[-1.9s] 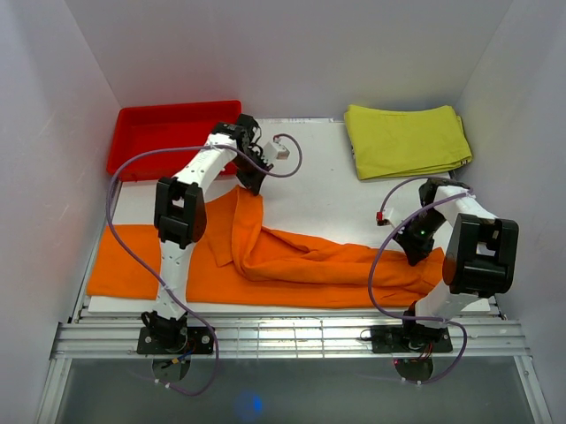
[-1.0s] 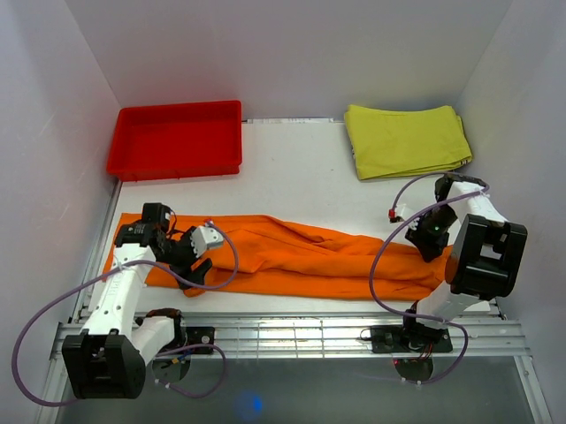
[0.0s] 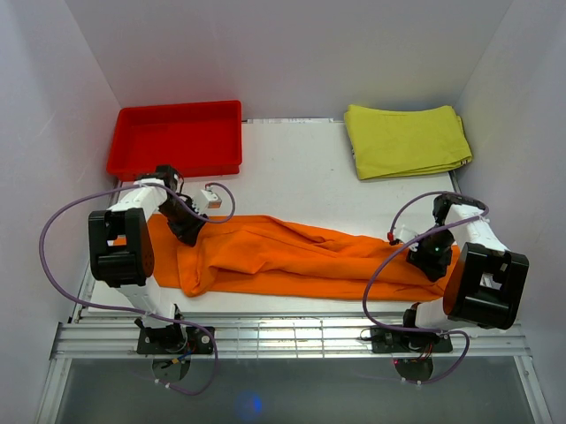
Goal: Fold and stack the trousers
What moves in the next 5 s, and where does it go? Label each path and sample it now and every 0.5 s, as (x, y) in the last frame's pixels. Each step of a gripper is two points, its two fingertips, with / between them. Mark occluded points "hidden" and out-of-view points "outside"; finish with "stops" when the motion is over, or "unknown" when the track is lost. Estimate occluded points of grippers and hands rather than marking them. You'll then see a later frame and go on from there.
orange trousers: (272, 258) (272, 257) (273, 258) (274, 259) (276, 259) (277, 260) (278, 261) (281, 266) (283, 266) (283, 264) (279, 253)
robot's left gripper: (189, 236)/(195, 244) (179, 226)/(179, 226) (123, 179)/(123, 179) (135, 227)/(135, 227) (134, 253)/(157, 267) (133, 209)/(150, 218) (133, 230)/(147, 239) (129, 215)/(142, 226) (134, 222)/(146, 233) (139, 225)/(150, 234) (143, 207)/(149, 215)
robot's right gripper: (432, 280)/(435, 270) (437, 271)/(437, 271) (444, 251)/(444, 251) (440, 255)/(444, 247) (438, 294)/(439, 291) (440, 295)/(440, 294) (437, 282)/(442, 256) (430, 274)/(435, 262) (432, 298)/(437, 282) (432, 289)/(437, 275) (428, 253)/(428, 253)

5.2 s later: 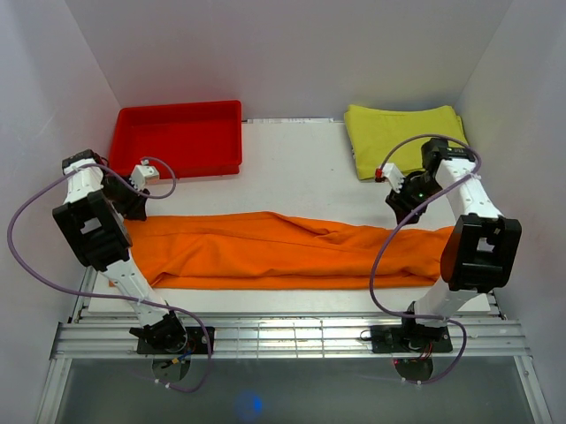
orange trousers: (279, 253) (279, 253) (279, 253) (279, 253) (279, 251) (279, 251) (279, 251) (279, 251) (274, 248) (305, 238) (308, 238)
robot's left gripper: (141, 211)/(146, 218) (147, 233)/(151, 238) (149, 235)/(149, 235) (149, 235)/(149, 235) (151, 228)/(151, 228) (146, 220)/(146, 220) (146, 219)/(146, 219) (146, 217)/(146, 217) (123, 194)/(123, 194) (110, 149)/(110, 149) (154, 184)/(162, 187)
robot's right gripper: (399, 225)/(403, 213) (348, 235)/(349, 227) (337, 250)/(338, 243) (346, 264)/(348, 254) (342, 253)/(345, 241) (346, 239)/(348, 232) (351, 255)/(352, 250) (352, 247)/(352, 247) (357, 218)/(357, 218) (347, 148)/(347, 148) (345, 173)/(345, 173)

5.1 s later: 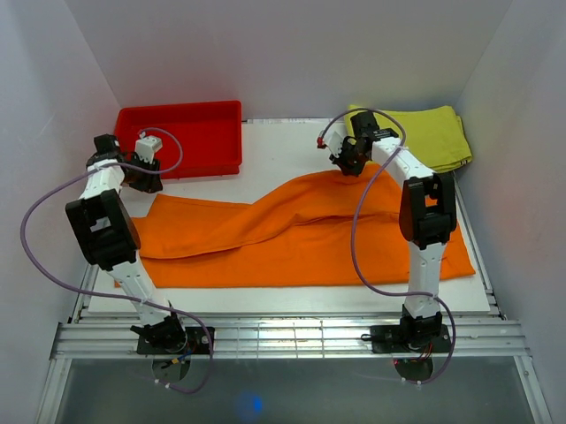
orange trousers: (308, 238) (306, 236) (292, 224) (292, 224) (292, 224) (292, 228) (290, 232) (290, 232) (290, 232) (291, 235) (294, 245)
robot's left gripper: (154, 184)/(162, 187) (163, 201)/(163, 201) (135, 170)/(135, 170) (115, 166)/(138, 169) (155, 236)/(163, 239) (152, 270)/(154, 271) (135, 231)/(147, 236) (157, 216)/(168, 217) (161, 204)/(174, 205) (165, 245)/(176, 249) (166, 256)/(176, 261)
robot's right gripper: (345, 173)/(345, 173) (345, 170)/(345, 170) (345, 158)/(345, 158) (353, 184)/(368, 166) (395, 240)/(403, 232) (423, 283)/(427, 277) (417, 226)/(422, 219) (390, 208)/(391, 207) (402, 209)/(405, 206) (420, 262)/(422, 261) (429, 253)/(436, 249)

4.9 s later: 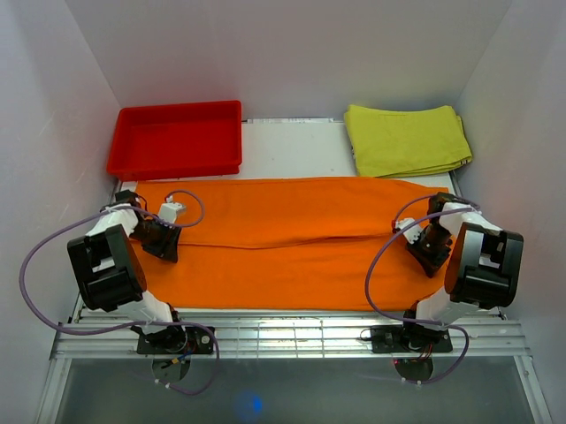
orange trousers: (294, 245) (294, 245) (294, 245) (294, 245) (297, 246) (298, 249) (298, 251) (298, 251) (300, 254) stops
robot's left gripper: (166, 256)/(176, 261) (159, 233)/(171, 237) (157, 226)/(170, 230) (135, 234)/(151, 231) (129, 232)/(145, 227) (147, 223)/(161, 222) (145, 224)/(161, 224) (157, 202)/(168, 204) (159, 232)/(165, 233) (125, 181)/(143, 187) (152, 191)/(161, 198)
robot's right gripper: (430, 276)/(432, 274) (446, 222)/(454, 220) (446, 249)/(457, 248) (450, 248)/(451, 248) (463, 236)/(463, 236) (458, 266)/(460, 266) (459, 216)/(482, 210) (417, 203)/(430, 192) (421, 204)/(428, 195) (418, 210)/(426, 199) (418, 208)/(426, 195)

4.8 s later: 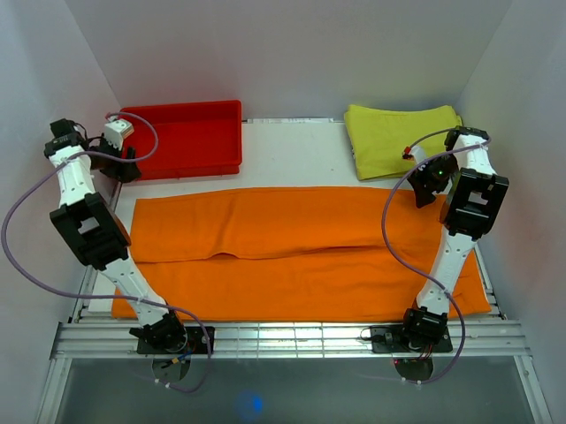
orange trousers: (300, 256) (300, 256) (300, 256) (299, 251) (297, 234) (294, 241) (292, 255) (290, 258) (291, 263) (294, 259) (294, 240)
robot's left gripper: (127, 166)/(142, 175) (155, 194)/(162, 202) (156, 203)/(156, 204) (155, 195)/(155, 195) (150, 172)/(150, 172) (136, 194)/(136, 194) (165, 275)/(165, 275) (140, 234)/(140, 234) (148, 304)/(148, 304) (146, 283)/(146, 283) (140, 239)/(140, 239)
robot's right gripper: (418, 207)/(427, 195) (420, 207)/(426, 196) (426, 206)/(426, 206) (427, 198)/(427, 197) (437, 161)/(438, 161) (453, 220)/(453, 220) (447, 258)/(447, 258) (461, 227)/(461, 227) (459, 268)/(459, 268) (448, 261)/(448, 261) (437, 254)/(437, 254)

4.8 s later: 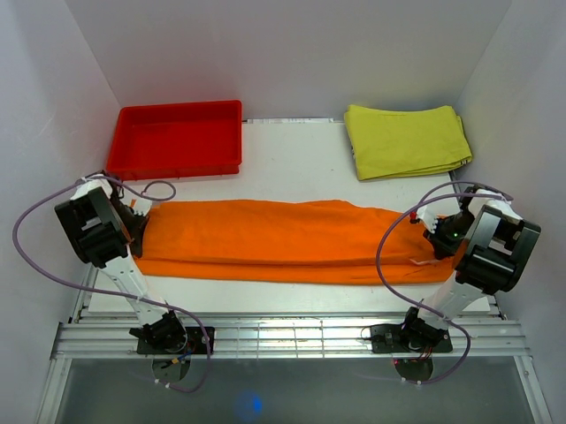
robot's left gripper: (140, 255)/(140, 255) (128, 245)/(143, 254) (107, 214)/(124, 222) (113, 230)/(131, 228) (122, 252)/(137, 245) (109, 248)/(130, 243) (102, 236)/(110, 244) (120, 246)/(122, 252) (128, 252)/(129, 257) (129, 256)/(129, 257) (111, 225)/(111, 225)
robot's right gripper: (439, 257)/(439, 257) (435, 256)/(436, 253) (438, 224)/(445, 211) (343, 237)/(344, 229) (312, 262)/(312, 254) (318, 273)/(318, 262) (321, 260)/(321, 260) (327, 260)/(327, 260) (329, 258)/(329, 258) (329, 257)/(329, 256) (330, 246)/(330, 246)

